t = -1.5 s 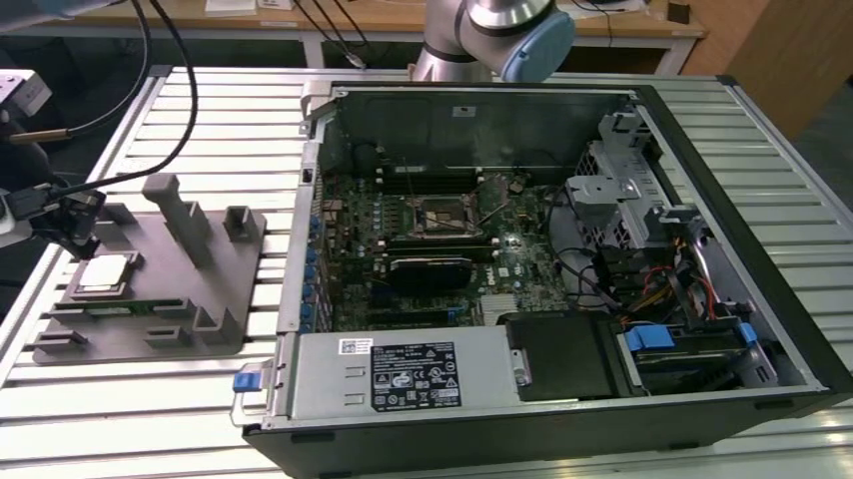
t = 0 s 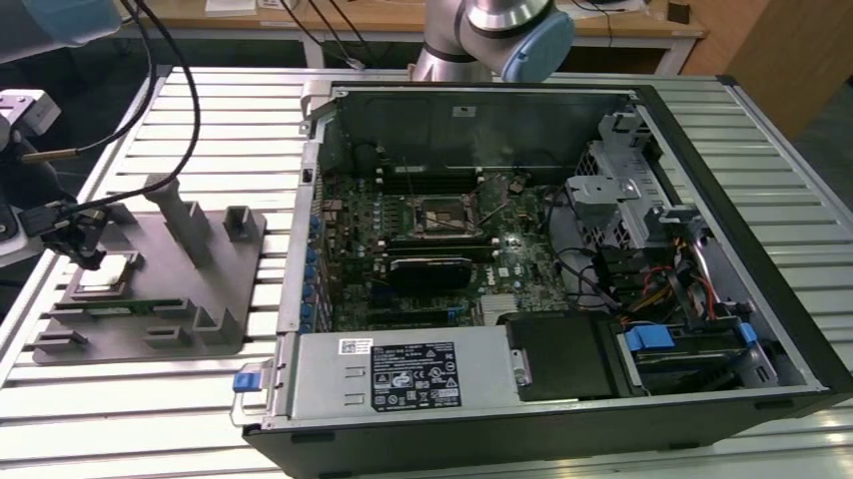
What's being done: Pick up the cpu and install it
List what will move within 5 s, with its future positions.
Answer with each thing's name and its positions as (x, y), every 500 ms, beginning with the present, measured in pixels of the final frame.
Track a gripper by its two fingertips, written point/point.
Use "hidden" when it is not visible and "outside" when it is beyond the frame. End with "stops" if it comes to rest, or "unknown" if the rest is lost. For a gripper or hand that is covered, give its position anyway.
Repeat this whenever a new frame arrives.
gripper: (100, 269)/(100, 269) (102, 272)/(101, 272) (104, 274)/(103, 274) (105, 275)/(104, 275) (105, 275)/(104, 275) (112, 275)/(98, 275) (119, 275)/(90, 274) (125, 274)/(81, 273) stops

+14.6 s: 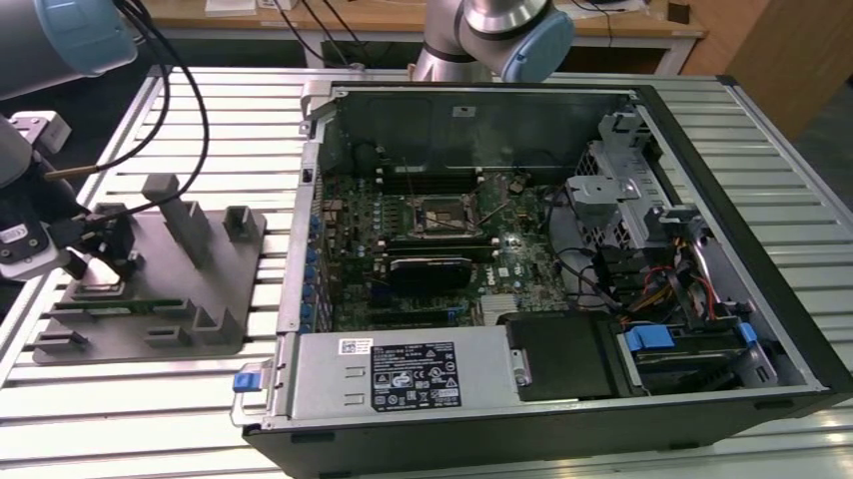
silver square CPU: (103, 273) (100, 268) (96, 263) (91, 258) (85, 251) (79, 246) (73, 241) (67, 236) (61, 230) (55, 225) (49, 220)
gripper: (130, 277)/(92, 279) (126, 273)/(87, 275) (122, 268)/(83, 270) (117, 263)/(78, 265) (112, 257)/(72, 260) (107, 252)/(66, 254) (102, 246)/(60, 248) (97, 240)/(54, 243) (92, 235)/(49, 237) (88, 230)/(44, 232) (83, 225)/(39, 227)

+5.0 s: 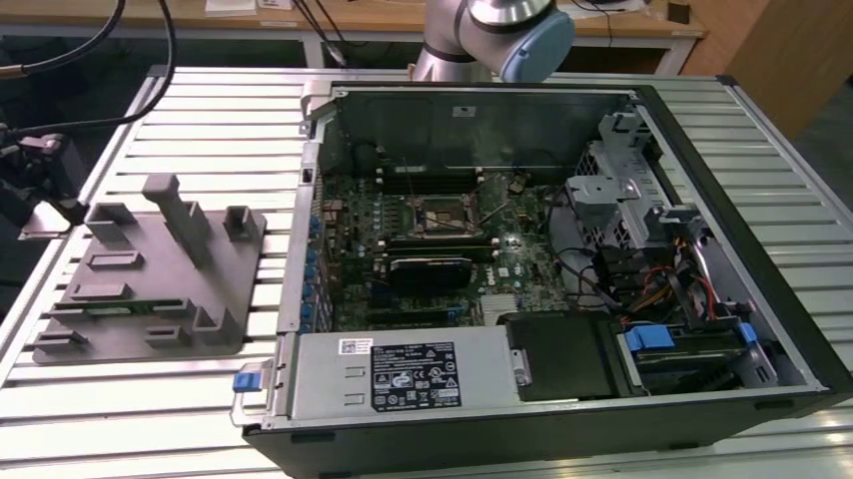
silver square CPU: (49, 220) (43, 214) (38, 209) (33, 204) (29, 198) (24, 193) (19, 188) (14, 183) (10, 178) (5, 172) (2, 169)
gripper: (83, 225)/(39, 227) (78, 220)/(33, 222) (74, 214)/(28, 216) (70, 209)/(23, 212) (65, 204)/(18, 206) (61, 200)/(13, 202) (57, 195)/(9, 197) (53, 190)/(4, 192) (49, 185)/outside (45, 181)/outside (41, 177)/outside

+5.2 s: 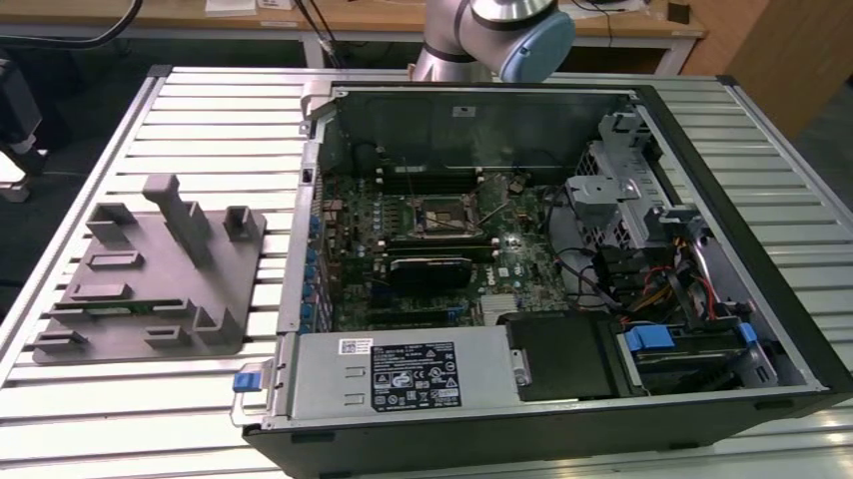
silver square CPU: (1, 168) (4, 168) (11, 168) (20, 168) (30, 168) (41, 168) (52, 168) (63, 168) (75, 168) (89, 168) (104, 167)
gripper: (41, 177)/outside (42, 177)/outside (50, 176)/outside (60, 176)/(9, 178) (69, 176)/(19, 178) (78, 176)/(27, 178) (88, 176)/(38, 178) (99, 176)/(49, 178) (112, 175)/(63, 177) (126, 175)/(77, 177) (140, 175)/(91, 177)

